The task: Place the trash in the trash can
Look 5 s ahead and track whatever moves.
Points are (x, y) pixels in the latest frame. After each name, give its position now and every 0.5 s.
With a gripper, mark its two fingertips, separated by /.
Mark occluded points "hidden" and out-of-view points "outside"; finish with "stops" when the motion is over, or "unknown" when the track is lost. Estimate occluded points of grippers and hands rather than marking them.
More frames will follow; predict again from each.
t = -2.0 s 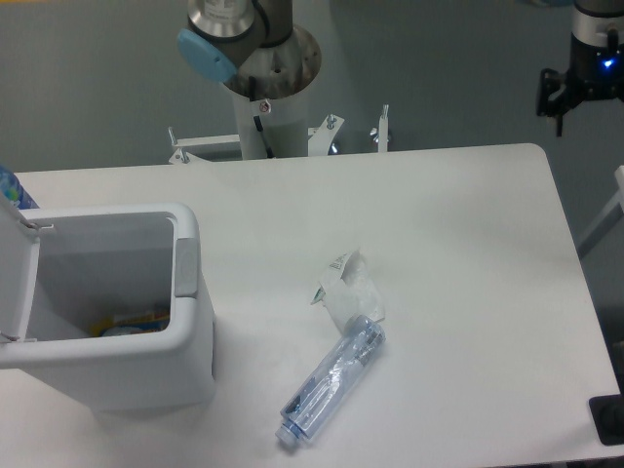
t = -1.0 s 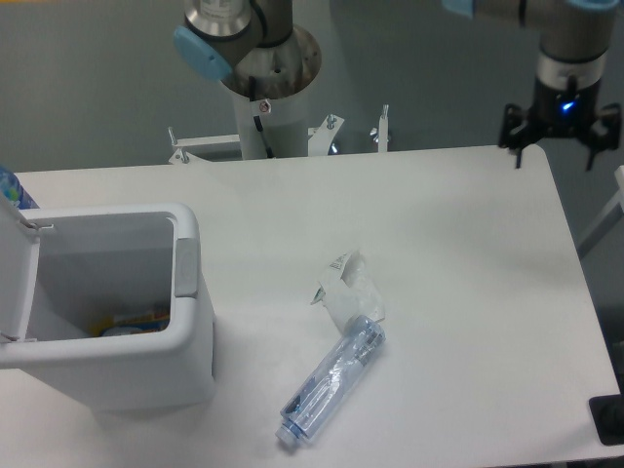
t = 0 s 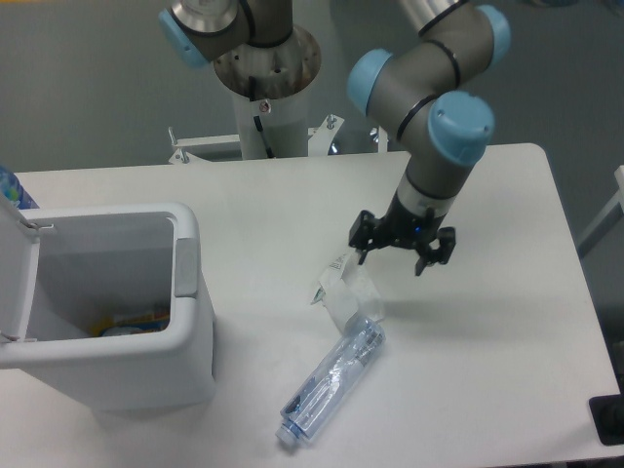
crumpled white plastic wrapper: (350, 291) (350, 291) (350, 291) (350, 293) (351, 296) (356, 296) (372, 292) (396, 304) (399, 317) (326, 301) (234, 293)
gripper: (413, 273)/(360, 262) (392, 296)/(340, 286) (390, 299)/(339, 290) (378, 301)/(345, 295) (361, 303)/(340, 300) (350, 300)/(345, 299) (370, 290)/(366, 289) (380, 295)/(376, 295) (413, 312)/(407, 312) (304, 271)/(298, 270) (144, 250)/(137, 248)

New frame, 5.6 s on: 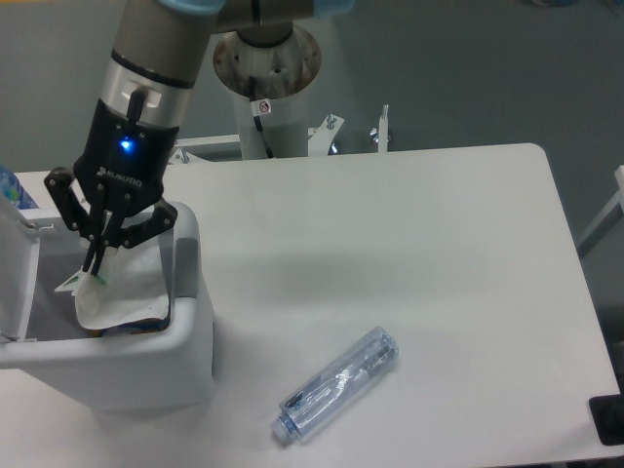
crumpled white plastic wrapper: (121, 283) (129, 297) (134, 322) stops
gripper: (96, 272)/(87, 270) (104, 276)/(58, 261) (140, 277)/(65, 258) (300, 286)/(217, 291) (407, 318)/(331, 336) (455, 357)/(386, 379) (460, 389)/(390, 401) (427, 410)/(359, 403) (387, 433)/(329, 409) (343, 449)/(291, 420) (313, 454)/(265, 422)

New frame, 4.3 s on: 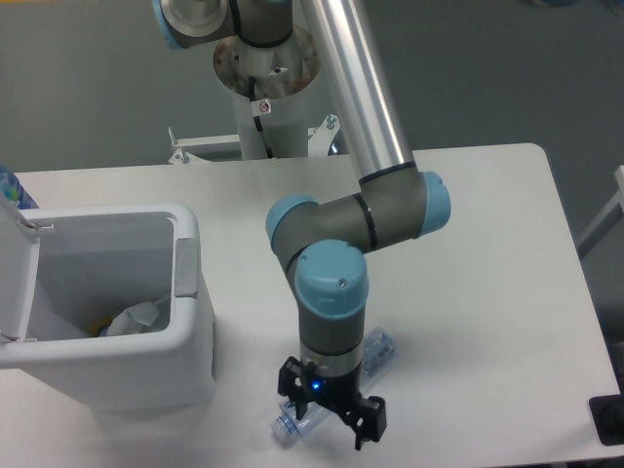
clear plastic bottle: (336, 385) (336, 385) (336, 385) (336, 385) (332, 381) (325, 374) (318, 368) (324, 368) (339, 365) (358, 360) (372, 359)
gripper: (360, 445)/(305, 417) (323, 453)/(273, 421) (306, 455)/(260, 422) (303, 449)/(259, 416) (299, 447)/(263, 421) (293, 444)/(270, 428) (290, 442)/(273, 429) (293, 442)/(276, 430) (309, 438)/(294, 428) (329, 433)/(317, 426) (359, 430)/(345, 425)

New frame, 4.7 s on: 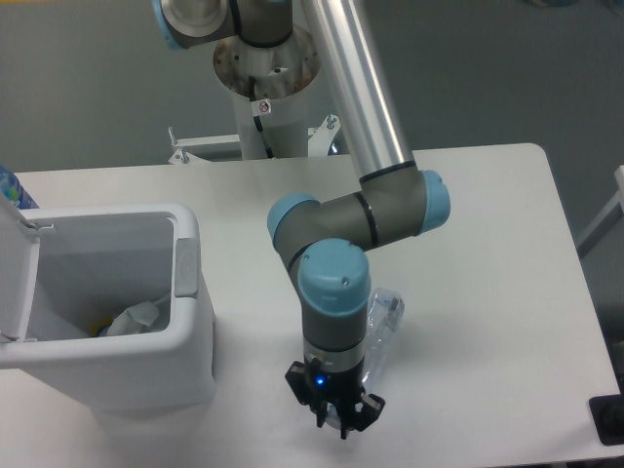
clear plastic bottle: (366, 359) (375, 359) (384, 358) (396, 346) (305, 315) (215, 285) (76, 286) (70, 292) (86, 294) (102, 295) (105, 295)
gripper: (338, 432)/(326, 425) (368, 429)/(354, 424) (399, 442)/(382, 441) (422, 431)/(401, 433) (413, 367)/(387, 370) (204, 330)/(176, 331) (4, 328)/outside (25, 348)/outside (77, 345)/outside (233, 346)/(129, 348) (463, 317)/(376, 339)

